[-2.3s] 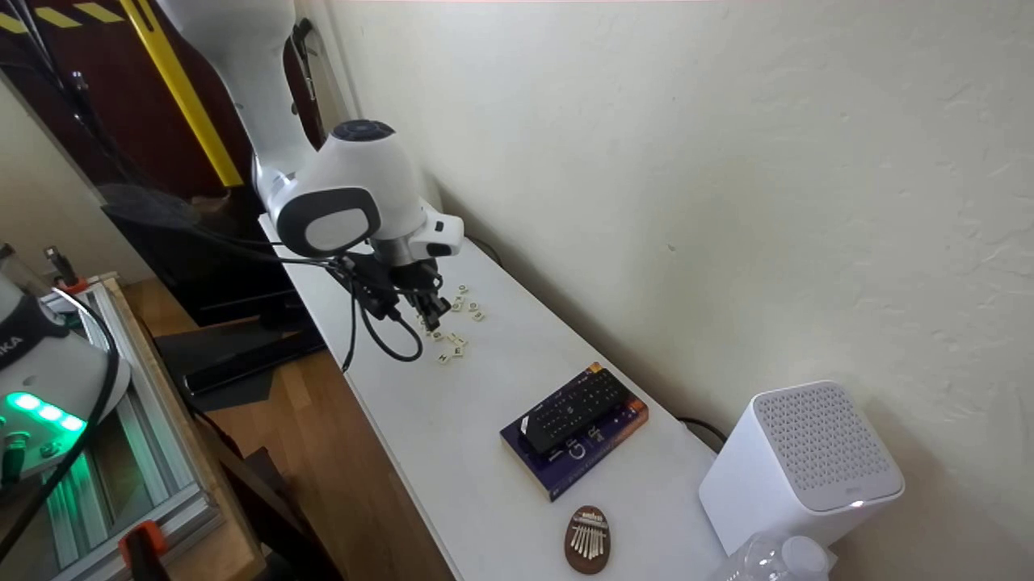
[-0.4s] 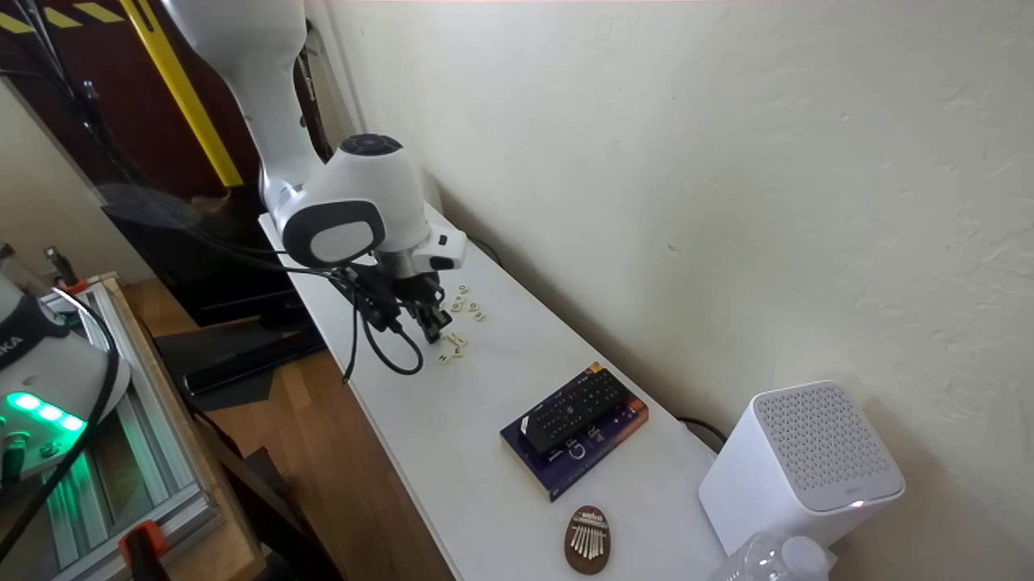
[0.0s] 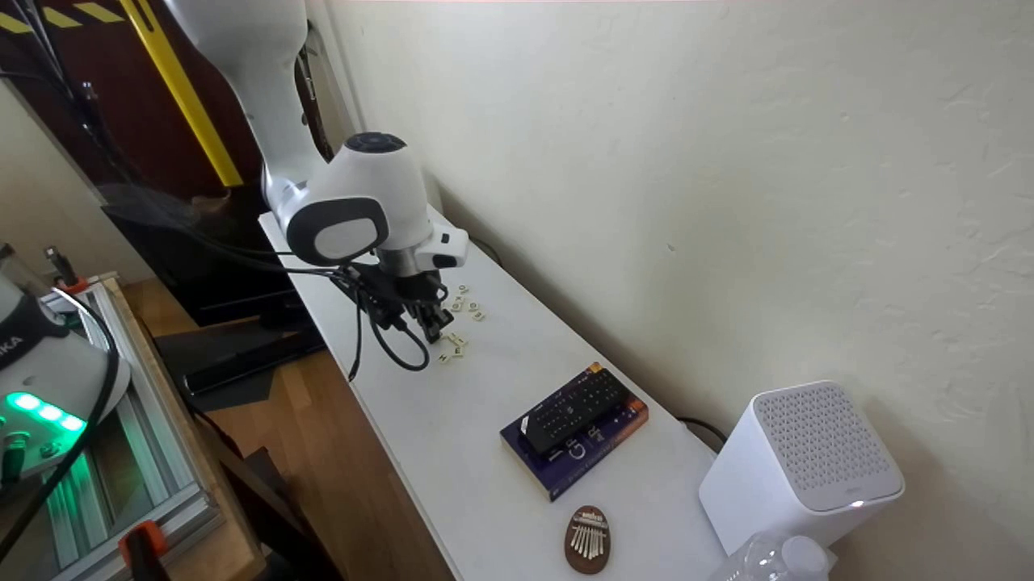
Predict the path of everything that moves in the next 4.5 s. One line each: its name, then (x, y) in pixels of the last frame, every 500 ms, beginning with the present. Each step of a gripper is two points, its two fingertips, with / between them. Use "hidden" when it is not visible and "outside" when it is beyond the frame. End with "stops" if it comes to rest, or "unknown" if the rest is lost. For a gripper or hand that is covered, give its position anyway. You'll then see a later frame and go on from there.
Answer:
gripper: (434, 341)/(433, 341) (431, 342)/(431, 342) (429, 340)/(429, 340) (428, 339)/(428, 339) (431, 336)/(430, 335) (430, 327)/(430, 327) (425, 317)/(424, 316) (432, 321)/(418, 309) (440, 320)/(412, 296) (431, 317)/(406, 291)

